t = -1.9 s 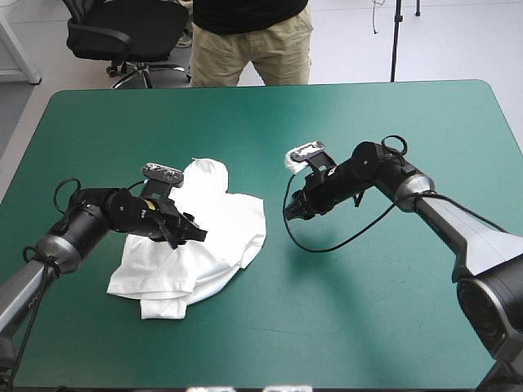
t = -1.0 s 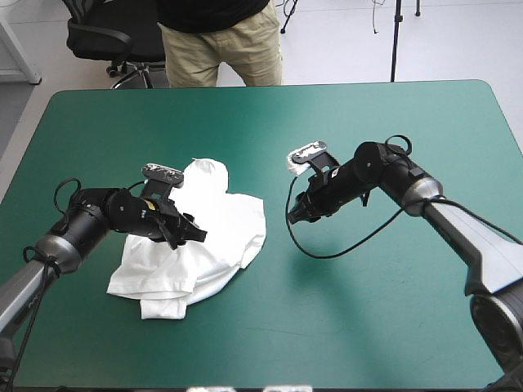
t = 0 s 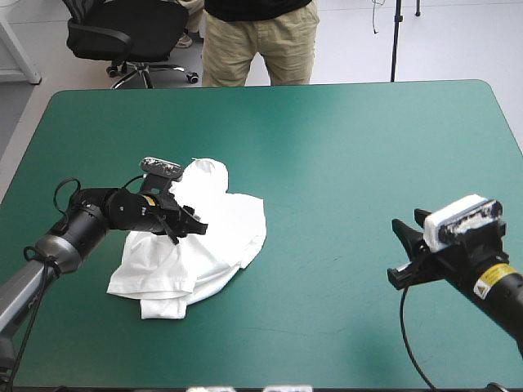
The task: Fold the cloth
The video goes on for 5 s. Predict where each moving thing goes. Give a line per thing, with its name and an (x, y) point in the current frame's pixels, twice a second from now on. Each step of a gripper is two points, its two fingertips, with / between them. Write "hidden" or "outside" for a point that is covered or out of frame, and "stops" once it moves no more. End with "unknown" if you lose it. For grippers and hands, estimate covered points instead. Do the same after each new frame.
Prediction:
white T-shirt: (191, 243) (191, 242) (193, 241) (248, 243) (295, 254) (307, 258) stops
left gripper: (194, 210)/(185, 236) (193, 210)/(184, 235) (196, 234)/(192, 239) (246, 236)/(242, 241) (293, 241)/(287, 248) (283, 224)/(268, 241) (264, 235)/(249, 253) (253, 264)/(242, 277) (242, 292)/(235, 300) stops
right gripper: (393, 220)/(416, 210) (393, 252)/(414, 243) (394, 251)/(415, 242) (395, 248)/(416, 239) (398, 243)/(420, 234) (400, 241)/(422, 232) (400, 240)/(422, 232) (401, 240)/(423, 231) (402, 239)/(424, 230) (380, 210)/(402, 213) (362, 181)/(375, 204)

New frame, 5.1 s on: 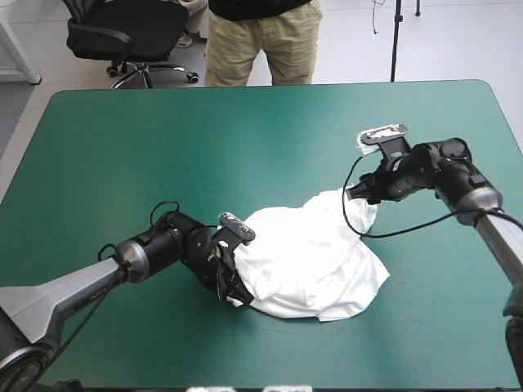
white T-shirt: (309, 257) (309, 257) (306, 256) (247, 166) (284, 116) (304, 186) (302, 217) stops
left gripper: (242, 292)/(235, 300) (241, 293)/(236, 299) (230, 286)/(226, 290) (150, 147)/(144, 152) (25, 1)/(19, 5) (91, 51)/(84, 48) (216, 109)/(211, 111) (248, 120)/(242, 125) (225, 116)/(208, 124) (202, 195)/(185, 213) (181, 287)/(166, 318)
right gripper: (360, 178)/(372, 203) (360, 197)/(367, 210) (363, 199)/(368, 204) (390, 96)/(396, 94) (478, 13)/(487, 9) (477, 74)/(484, 71) (402, 120)/(407, 122) (381, 133)/(386, 139) (390, 108)/(398, 131) (395, 142)/(408, 165) (399, 186)/(417, 208)

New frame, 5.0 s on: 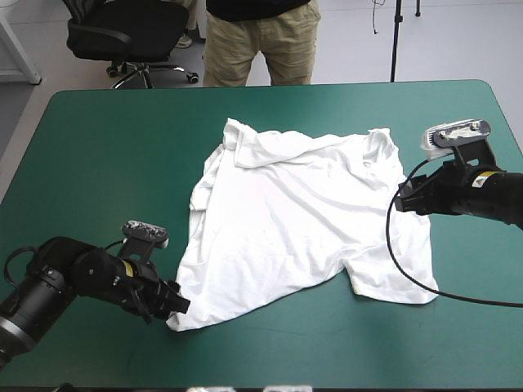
white T-shirt: (302, 219) (302, 219) (302, 219) (302, 219) (302, 219) (293, 197) (298, 138) (287, 139) (306, 188) (308, 226) (308, 226)
left gripper: (181, 287)/(166, 318) (184, 299)/(174, 316) (185, 308)/(180, 315) (185, 309)/(181, 315) (185, 310)/(181, 315) (172, 239)/(167, 244) (73, 55)/(67, 56) (2, 0)/(1, 3) (70, 27)/(64, 28) (189, 82)/(183, 84) (212, 95)/(207, 96)
right gripper: (399, 186)/(417, 207) (409, 192)/(426, 216) (414, 211)/(429, 238) (410, 259)/(421, 286) (411, 278)/(415, 286) (409, 206)/(413, 210) (485, 51)/(492, 47) outside outside (429, 77)/(433, 80) (416, 87)/(420, 91)

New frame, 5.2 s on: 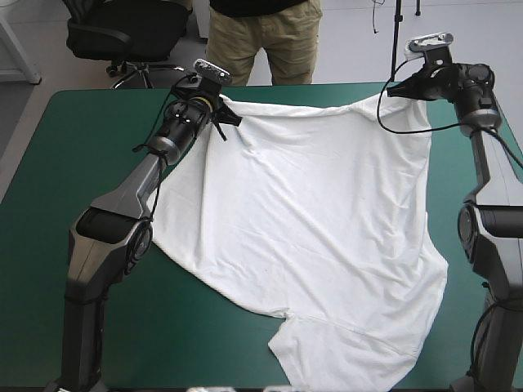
white T-shirt: (308, 225) (309, 230) (310, 233) (310, 233) (310, 233) (310, 233) (331, 224) (365, 210) (388, 200) stops
left gripper: (224, 100)/(219, 102) (228, 91)/(213, 95) (219, 89)/(197, 98) (187, 101)/(166, 116) (171, 157)/(153, 180) (170, 188)/(154, 215) (163, 189)/(146, 215) (149, 193)/(131, 217) (139, 194)/(121, 218) (136, 193)/(118, 217) (131, 197)/(112, 220)
right gripper: (409, 92)/(413, 96) (409, 83)/(414, 98) (413, 96)/(420, 120) (425, 141)/(434, 171) (425, 228)/(434, 259) (418, 288)/(424, 305) outside outside outside outside outside

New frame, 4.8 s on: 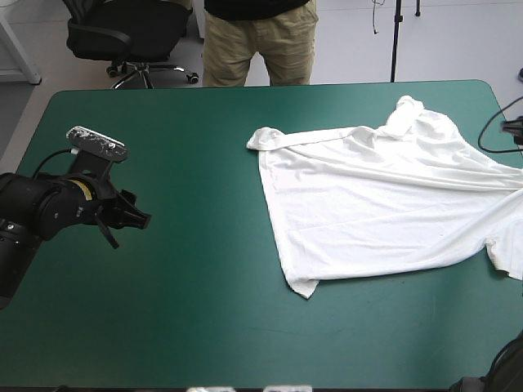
white T-shirt: (391, 198) (391, 198) (391, 198) (391, 198) (391, 198) (391, 198) (391, 198) (390, 199) (386, 198) (379, 185) (372, 171)
left gripper: (135, 195)/(115, 219) (126, 199)/(106, 223) (124, 198)/(104, 223) (125, 197)/(105, 221) (138, 197)/(119, 222) (178, 174)/(165, 198) (233, 125)/(224, 146) (259, 133)/(251, 147) (263, 136)/(259, 141) (249, 101)/(245, 106) (235, 66)/(231, 71)
right gripper: outside (323, 191)/(342, 212) (305, 240)/(323, 260) (294, 278)/(310, 296) (304, 291)/(310, 297) (304, 288)/(309, 293) (304, 287)/(309, 292) (303, 286)/(308, 291) (303, 276)/(308, 280) (320, 230)/(325, 232) (337, 185)/(343, 184)

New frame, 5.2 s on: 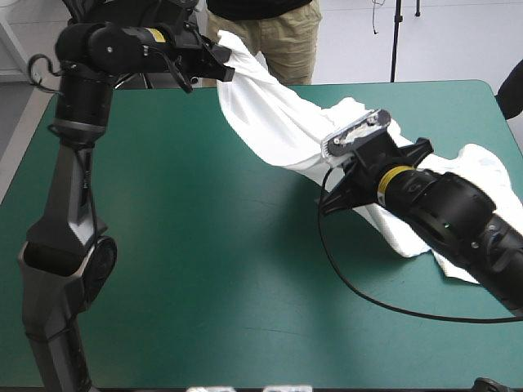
white T-shirt: (369, 166) (326, 135) (257, 131) (279, 168) (294, 170) (281, 106) (274, 125) (274, 190) (274, 231) (271, 239) (271, 239)
left gripper: (230, 51)/(225, 56) (169, 5)/(163, 11) (17, 0)/(10, 0) (43, 1)/(35, 1) (152, 12)/(145, 14) (160, 16)/(154, 17) (162, 109)/(156, 112) (161, 242)/(156, 247) (152, 313)/(147, 319) (157, 315)/(146, 333) (161, 303)/(144, 335)
right gripper: (344, 166)/(350, 164) (382, 57)/(390, 53) (471, 0)/(480, 0) (482, 13)/(490, 8) (378, 7)/(385, 6) (376, 15)/(382, 15) (370, 109)/(374, 111) (384, 241)/(388, 246) (394, 305)/(398, 312) (389, 312)/(400, 330) (387, 305)/(405, 335)

